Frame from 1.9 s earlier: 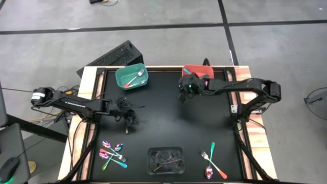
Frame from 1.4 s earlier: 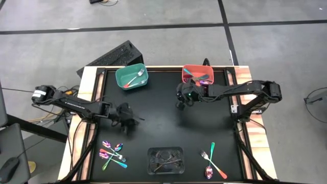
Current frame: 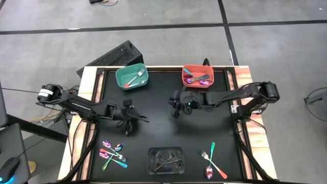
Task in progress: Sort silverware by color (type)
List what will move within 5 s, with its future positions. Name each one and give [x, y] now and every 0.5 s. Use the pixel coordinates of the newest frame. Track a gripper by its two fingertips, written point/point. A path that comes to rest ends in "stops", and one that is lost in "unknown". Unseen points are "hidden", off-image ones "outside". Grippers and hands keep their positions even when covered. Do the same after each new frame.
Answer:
dark metal fork: hidden hidden [133, 122] [140, 118] [146, 113] [149, 105] [150, 104] [150, 103] [151, 103] [150, 102] [156, 105]
left gripper: [127, 130]/[131, 128] [129, 128]/[132, 126] [133, 125]/[134, 123] [139, 119]/[140, 118] [146, 113]/[146, 111] [151, 104]/[151, 102] [154, 101]/[154, 99] [154, 101]/[154, 99] [154, 100]/[154, 98] [153, 102]/[155, 96] [154, 104]/[156, 98]
right gripper: [168, 103]/[170, 98] [163, 103]/[165, 99] [160, 104]/[162, 100] [160, 106]/[162, 102] [159, 107]/[161, 103] [155, 104]/[157, 100] [153, 105]/[155, 98] [152, 105]/[154, 98] [150, 103]/[152, 98] [149, 102]/[150, 99] [156, 107]/[156, 105]

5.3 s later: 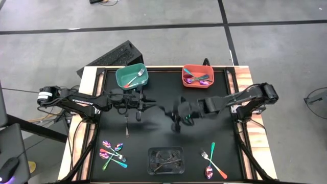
dark metal fork: [163, 110] [161, 143] [159, 156] [157, 158] stops
red-handled silver fork: [214, 164] [214, 164] [214, 164] [214, 164] [214, 164] [214, 164] [214, 164] hidden hidden hidden [155, 127]
left gripper: [156, 105]/[156, 101] [153, 118]/[154, 114] [149, 127]/[149, 122] [143, 133]/[143, 128] [140, 135]/[140, 130] [140, 134]/[140, 128] [141, 133]/[140, 128] [141, 133]/[141, 128] [143, 132]/[142, 127] [147, 130]/[147, 123] [151, 129]/[151, 120]
right gripper: [164, 113]/[165, 111] [161, 144]/[162, 142] [170, 154]/[171, 152] [187, 151]/[188, 148] [198, 156]/[200, 152] [204, 162]/[207, 157] [207, 163]/[211, 159] [209, 162]/[212, 159] [205, 159]/[206, 157] [182, 144]/[183, 143] [158, 130]/[159, 128]

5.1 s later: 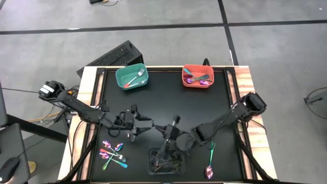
red-handled silver fork: [155, 127] [153, 128] [152, 128] [152, 124] [144, 98] [138, 84] [135, 82] stops
left gripper: [151, 128]/[152, 120] [151, 129]/[152, 123] [152, 130]/[152, 126] [153, 124]/[153, 122] [145, 98]/[145, 96] [140, 85]/[139, 83] [136, 83]/[135, 81] [135, 84]/[132, 79] [132, 101]/[131, 95] [129, 122]/[130, 116] [128, 130]/[129, 125]
right gripper: [154, 127]/[154, 125] [152, 128]/[153, 127] [151, 130]/[151, 127] [152, 129]/[154, 124] [161, 122]/[163, 118] [164, 119]/[167, 114] [162, 117]/[165, 110] [163, 125]/[166, 118] [163, 125]/[165, 118] [162, 122]/[165, 115] [162, 119]/[164, 113]

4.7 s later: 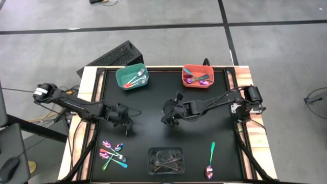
dark metal fork: [127, 124] [127, 124] [127, 125] [133, 126] [155, 139] [168, 154] [169, 159] [167, 159] [167, 158] stops
left gripper: [128, 130]/[129, 124] [128, 130]/[129, 125] [128, 129]/[129, 126] [133, 130]/[134, 128] [155, 142]/[155, 140] [168, 156]/[168, 154] [167, 161]/[168, 159] [166, 161]/[166, 159] [165, 160]/[166, 158] [164, 159]/[165, 156] [160, 160]/[162, 154]
right gripper: [162, 121]/[165, 114] [162, 119]/[164, 112] [161, 117]/[164, 110] [163, 117]/[166, 111] [178, 124]/[180, 120] [193, 141]/[195, 137] [205, 155]/[209, 151] [206, 160]/[213, 158] [207, 161]/[214, 160] [209, 160]/[212, 160] [208, 160]/[210, 159]

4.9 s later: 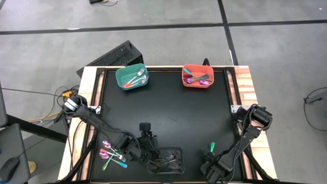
iridescent spoon: [211, 162] [203, 156] [201, 109] [199, 98] [197, 88] [195, 77] stops
red-handled silver fork: [113, 154] [113, 154] [113, 154] [113, 154] [113, 154] [113, 154] [113, 154] [113, 154] [115, 150] [120, 139] [128, 119]
iridescent spoon: [112, 156] [112, 156] [112, 156] [112, 156] [112, 156] [112, 156] [112, 156] [112, 156] [113, 154] [114, 151] [114, 149]
left gripper: [160, 160]/[162, 154] [158, 160]/[160, 154] [158, 154]/[160, 149] [154, 142]/[155, 137] [150, 131]/[151, 125] [146, 120]/[147, 113] [122, 145]/[125, 139] [113, 158]/[115, 151] [114, 153]/[116, 148] [120, 141]/[121, 138] [128, 120]/[128, 118]
right gripper: [209, 160]/[212, 160] [203, 156]/[204, 154] [200, 111]/[201, 109] [198, 100]/[199, 97] [195, 90]/[197, 86] [192, 79]/[195, 74] [178, 100]/[180, 94] [169, 117]/[171, 111] [166, 121]/[168, 114] stops

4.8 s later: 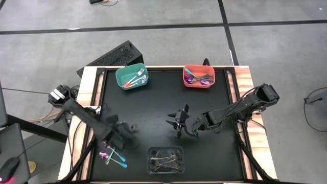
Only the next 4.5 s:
red-handled silver fork: [126, 130] [130, 102] [134, 79] stops
iridescent spoon: [114, 149] [114, 149] [114, 149] [114, 149] [114, 149] [114, 149] [115, 147] [116, 145] [124, 144] [130, 143]
left gripper: [127, 132]/[127, 130] [131, 103]/[130, 101] [134, 80]/[133, 77] [134, 81]/[132, 76] [129, 89]/[127, 83] [117, 135]/[121, 131] [117, 139]/[118, 136] [117, 143]/[116, 141] [125, 144]/[125, 142] [133, 144]/[133, 142]
right gripper: [166, 121]/[168, 114] [166, 122]/[168, 116] [167, 123]/[168, 117] [167, 122]/[168, 117] [165, 122]/[167, 116] [164, 124]/[166, 118] [163, 123]/[165, 118] [163, 122]/[164, 117] [154, 132]/[154, 126] [143, 142]/[143, 135]

